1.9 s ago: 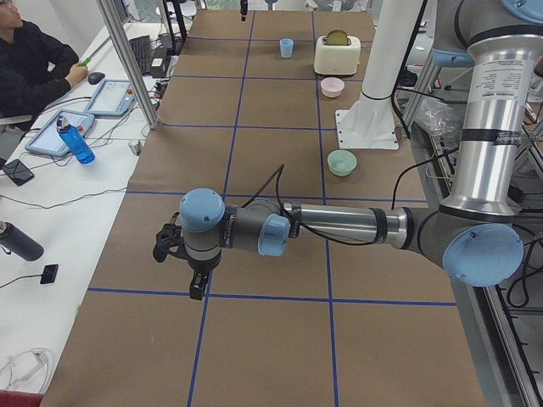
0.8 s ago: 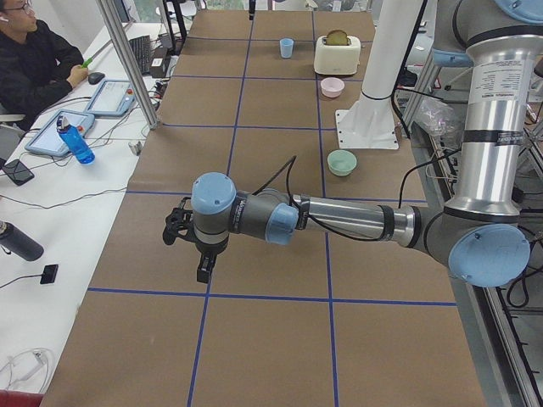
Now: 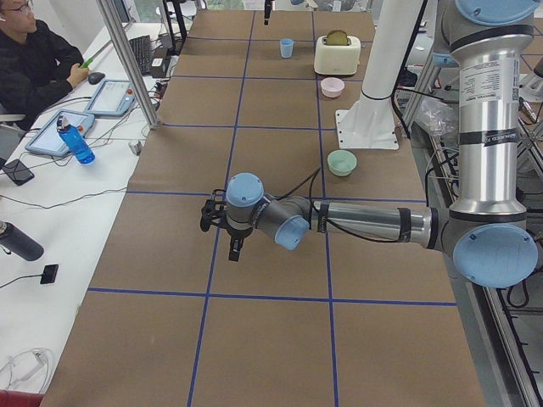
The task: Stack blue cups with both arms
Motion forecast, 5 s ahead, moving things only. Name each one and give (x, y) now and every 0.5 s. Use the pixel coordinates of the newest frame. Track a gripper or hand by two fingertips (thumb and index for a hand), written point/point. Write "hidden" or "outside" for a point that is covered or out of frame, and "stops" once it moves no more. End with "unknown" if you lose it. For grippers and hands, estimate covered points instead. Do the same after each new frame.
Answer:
light blue cup: hidden hidden (282, 227) (282, 227) (282, 227) (282, 227) (280, 223) (279, 219) (275, 205) (266, 173) (261, 149)
human hand on the right: (82, 65)/(88, 71) (82, 65)/(88, 71) (82, 65)/(88, 71) (82, 65)/(88, 71) (82, 66)/(88, 71) (82, 66)/(87, 70) (86, 70)/(92, 71) (91, 75)/(98, 72) (95, 79)/(103, 73) (98, 80)/(107, 74) (100, 81)/(109, 75)
robot's left gripper: (237, 254)/(242, 228) (257, 245)/(261, 221) (268, 239)/(271, 216) (271, 237)/(275, 214) (273, 241)/(277, 218) (275, 242)/(280, 221) (277, 239)/(280, 225) (278, 230)/(278, 228) (272, 211)/(273, 211) (263, 178)/(264, 178) (256, 150)/(256, 150)
robot's right gripper: (267, 26)/(267, 20) (271, 29)/(271, 23) (276, 30)/(275, 24) (278, 31)/(277, 25) (279, 32)/(278, 26) (279, 32)/(278, 26) (279, 32)/(278, 26) (279, 32)/(278, 26) (280, 35)/(279, 29) (284, 39)/(283, 33) (288, 40)/(287, 35)

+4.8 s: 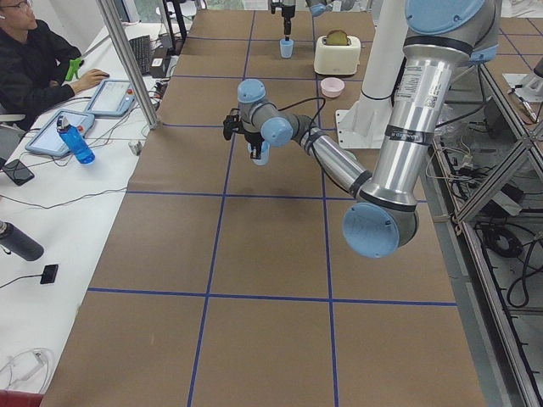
light blue cup: (260, 153) (263, 142) (265, 131) (268, 122) (273, 120) (277, 119) stops
light blue cup: (287, 48) (287, 48) (287, 48) (284, 47) (271, 44) (259, 40) (248, 34) (247, 38) (250, 45) (254, 53) (261, 69)
human hand on the right: (100, 81)/(109, 75) (100, 81)/(109, 75) (100, 81)/(109, 75) (100, 81)/(109, 75) (100, 81)/(109, 75) (100, 81)/(109, 75) (92, 81)/(98, 75) (84, 78)/(91, 74) (78, 73)/(87, 73) (72, 68)/(83, 71) (71, 67)/(82, 71)
robot's left gripper: (259, 161)/(259, 160) (256, 138)/(256, 137) (265, 128)/(265, 128) (270, 126)/(270, 126) (278, 122)/(278, 122) (279, 123)/(279, 123) (279, 124)/(279, 124) (279, 124)/(279, 122) (274, 125)/(274, 112) (244, 140)/(249, 122) (211, 171)/(220, 150)
robot's right gripper: (287, 40)/(286, 34) (289, 41)/(288, 35) (290, 43)/(288, 37) (287, 44)/(287, 43) (278, 42)/(278, 42) (260, 36)/(260, 36) (248, 30)/(248, 29) (243, 24)/(243, 24) (245, 27)/(246, 27) (254, 46)/(254, 46) (263, 65)/(263, 64)

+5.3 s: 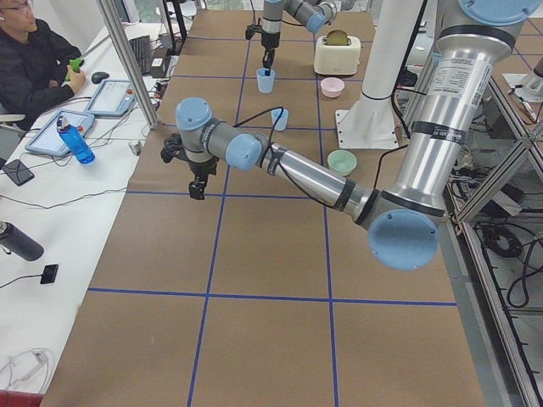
light blue cup: (266, 81) (270, 89) (274, 97) (278, 104) (278, 105) (279, 111) (280, 116) stops
robot's left gripper: (201, 198)/(213, 176) (201, 223)/(213, 199) (201, 233)/(214, 207) (202, 236)/(214, 210) (202, 236)/(214, 210) (202, 237)/(214, 211) (202, 237)/(214, 211) (202, 237)/(214, 212) (201, 241)/(214, 215) (199, 252)/(212, 225) (205, 263)/(217, 235)
robot's right gripper: (266, 75)/(267, 74) (269, 85)/(269, 85) (274, 93)/(274, 92) (279, 97)/(279, 97) (279, 97)/(279, 97) (277, 97)/(278, 96) (275, 98)/(277, 91) (255, 70)/(259, 62) (238, 32)/(239, 23) (239, 7)/outside (245, 1)/outside

